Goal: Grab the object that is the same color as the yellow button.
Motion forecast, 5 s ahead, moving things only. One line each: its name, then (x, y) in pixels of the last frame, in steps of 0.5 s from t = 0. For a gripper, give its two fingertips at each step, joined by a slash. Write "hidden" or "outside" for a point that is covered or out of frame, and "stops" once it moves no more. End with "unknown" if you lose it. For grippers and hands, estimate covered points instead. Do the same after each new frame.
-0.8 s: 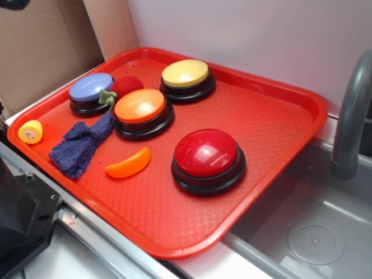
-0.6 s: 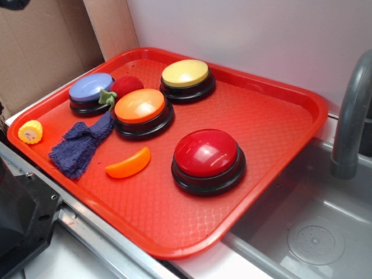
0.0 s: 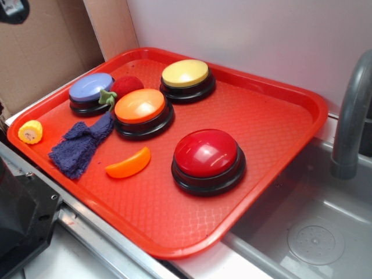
yellow toy corn piece: (30, 132) (30, 132) (30, 132) (30, 132) (30, 132) (30, 132) (31, 132) (33, 133) (36, 134) (34, 121) (29, 98)
robot's right gripper: outside/(19, 21) outside/(25, 43) outside/(33, 66) outside/(31, 88) outside/(31, 106) (3, 118)/(40, 115) (16, 123)/(53, 122) (26, 128)/(62, 128) (35, 131)/(60, 131) (35, 131)/(58, 131) (33, 96)/(57, 96)

